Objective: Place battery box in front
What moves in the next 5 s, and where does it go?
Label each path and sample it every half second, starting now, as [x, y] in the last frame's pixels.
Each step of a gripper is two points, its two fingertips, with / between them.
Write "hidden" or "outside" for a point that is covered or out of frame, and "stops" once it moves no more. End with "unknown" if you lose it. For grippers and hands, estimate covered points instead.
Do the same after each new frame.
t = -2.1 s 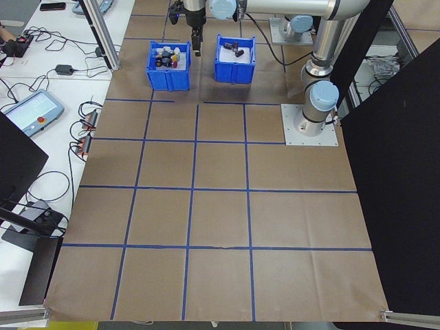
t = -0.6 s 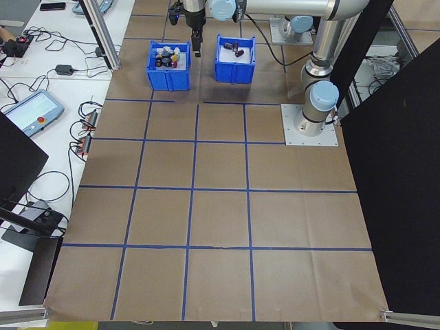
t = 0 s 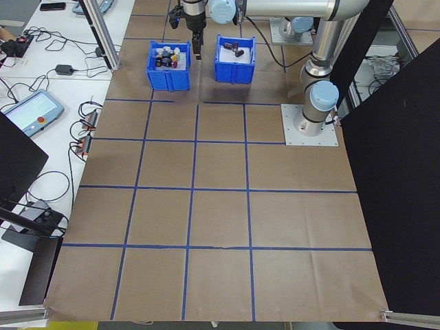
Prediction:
blue bin with colorful buttons: [168, 65] [168, 65] [168, 65] [168, 65] [168, 65] [168, 65] [166, 63] [164, 62] [159, 37] [154, 7] [169, 3]
blue bin with small black parts: [235, 60] [235, 60] [235, 60] [235, 60] [235, 60] [235, 60] [235, 60] [235, 60] [235, 60] [235, 60] [223, 62]
left gripper: outside outside [175, 22]/[192, 27] [177, 36]/[196, 39] [178, 51]/[197, 52] [178, 60]/[195, 60] [180, 59]/[190, 59] [181, 58]/[185, 59] outside outside outside
right gripper: [199, 60]/[197, 54] [217, 58]/[210, 51] [236, 55]/[224, 49] [253, 47]/[235, 45] [257, 47]/[238, 47] [256, 51]/[237, 51] [256, 53]/[238, 52] [256, 55]/[239, 54] [255, 57]/[244, 56] [253, 58]/[249, 58] [243, 59]/[239, 59]

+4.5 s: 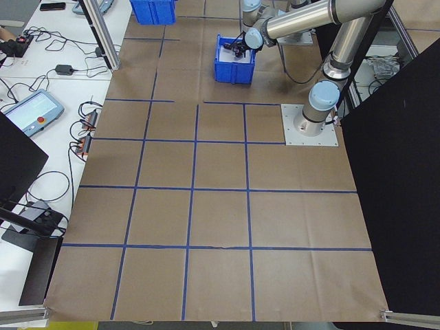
blue bin with colorful buttons: [153, 5] [171, 3] [187, 1] [194, 3] [201, 5] [208, 6] [214, 11] [220, 16] [226, 23] [231, 33] [233, 41]
blue bin with small black parts: [235, 60] [222, 62] [209, 64] [192, 68] [180, 65] [170, 60] stops
left gripper: outside outside outside outside outside outside outside outside [241, 17]/[244, 17] [246, 28]/[250, 28] [248, 36]/[252, 36]
right gripper: [253, 58]/[250, 58] [242, 59]/[239, 59] [230, 60]/[227, 60] [214, 66]/[211, 65] [201, 63]/[198, 62] [190, 56]/[187, 56] [190, 53]/[183, 51] [193, 50]/[180, 46] [198, 49]/[183, 43] [209, 52]/[196, 43] [214, 56]/[205, 47]

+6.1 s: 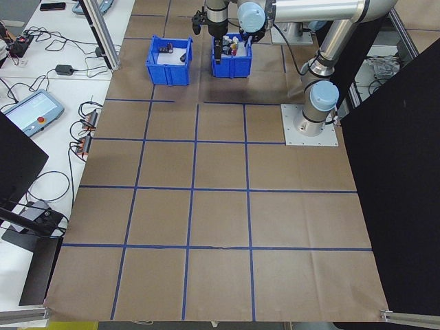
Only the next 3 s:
left gripper: [247, 50]/[252, 50] [245, 38]/[256, 38] [243, 27]/[259, 27] outside outside outside outside
right gripper: [218, 64]/[217, 57] [217, 60]/[217, 54] [216, 57]/[216, 51] [214, 58]/[214, 52] stops

